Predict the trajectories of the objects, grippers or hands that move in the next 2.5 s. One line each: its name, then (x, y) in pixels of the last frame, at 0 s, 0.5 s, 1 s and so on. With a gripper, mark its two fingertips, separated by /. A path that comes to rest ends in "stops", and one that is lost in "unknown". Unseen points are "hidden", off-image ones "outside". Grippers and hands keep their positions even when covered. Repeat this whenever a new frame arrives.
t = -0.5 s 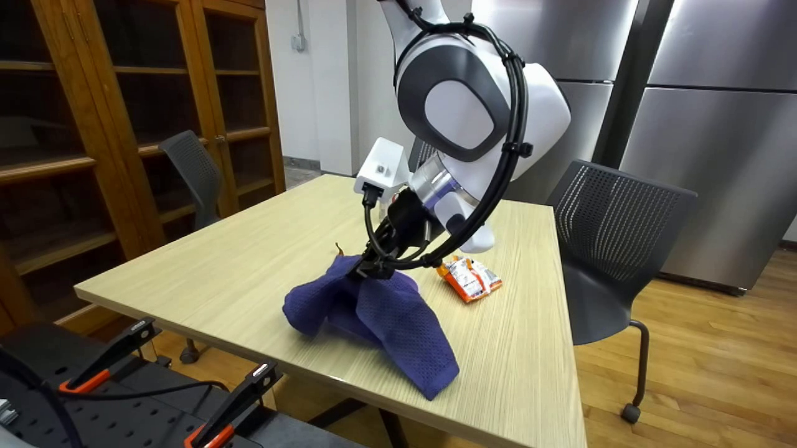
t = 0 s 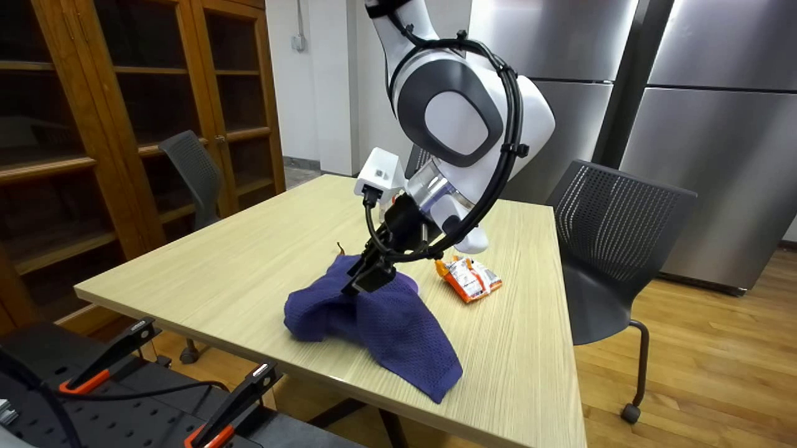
gripper: (347, 295)/(351, 278) (351, 301)/(357, 267) (358, 297)/(362, 263) (362, 292)/(365, 258) (373, 280)/(373, 247) (377, 274)/(374, 240)

